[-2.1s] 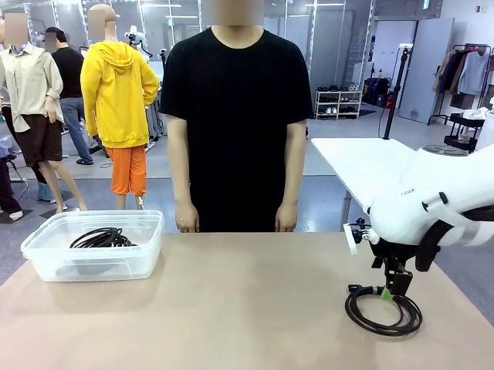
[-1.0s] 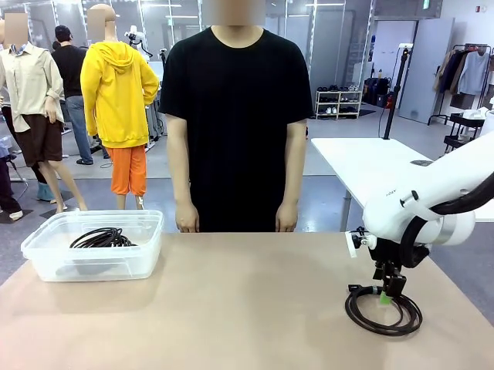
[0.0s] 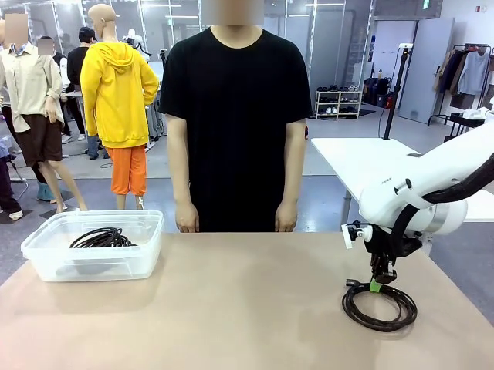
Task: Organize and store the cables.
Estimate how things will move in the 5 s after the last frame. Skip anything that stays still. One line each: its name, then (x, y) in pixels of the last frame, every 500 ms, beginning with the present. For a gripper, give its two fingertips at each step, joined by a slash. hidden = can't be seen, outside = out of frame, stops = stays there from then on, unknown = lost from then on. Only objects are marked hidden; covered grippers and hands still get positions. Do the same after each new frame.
coiled black USB cable: (379, 306) (370, 279) (296, 294) (257, 306) (247, 314) (242, 318) stops
robot's left gripper: outside outside outside outside outside outside outside (63, 242)/(65, 216) (126, 251)/(131, 223) (187, 258)/(189, 231) (206, 265)/(209, 240)
robot's right gripper: (374, 287)/(375, 290) (367, 256)/(368, 259) (295, 263)/(295, 266) (249, 282)/(248, 285) (244, 279)/(241, 296) (255, 261)/(251, 280) (324, 248)/(325, 272) (415, 251)/(417, 277) outside outside outside

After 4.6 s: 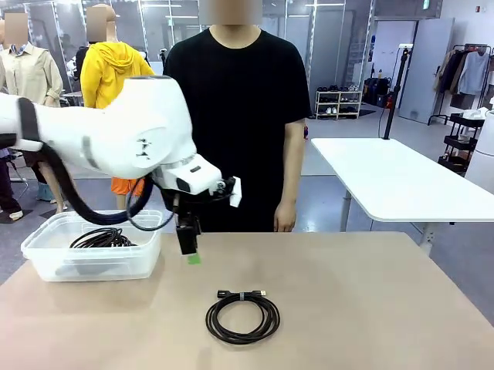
coiled black USB cable: (242, 318) (242, 318) (242, 318) (242, 318) (242, 318) (242, 318) (242, 318) (242, 316) (245, 307) (238, 275) (223, 240)
robot's left gripper: (195, 260)/(198, 233) (206, 265)/(209, 240) (207, 265)/(210, 241) (235, 281)/(232, 254) (243, 289)/(240, 264) (246, 291)/(245, 266) (245, 300)/(246, 276) (244, 297)/(244, 292) (245, 295)/(245, 290) (247, 252)/(248, 249) (228, 216)/(229, 214)

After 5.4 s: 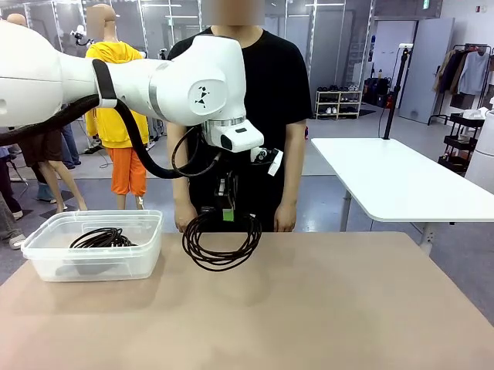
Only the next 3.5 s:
coiled black USB cable: (222, 240) (138, 208) (69, 221) (82, 230) (88, 235) (93, 240) stops
robot's left gripper: (230, 217)/(231, 215) (150, 191)/(152, 188) (81, 200)/(83, 197) (91, 217)/(93, 212) (86, 224)/(95, 205) stops

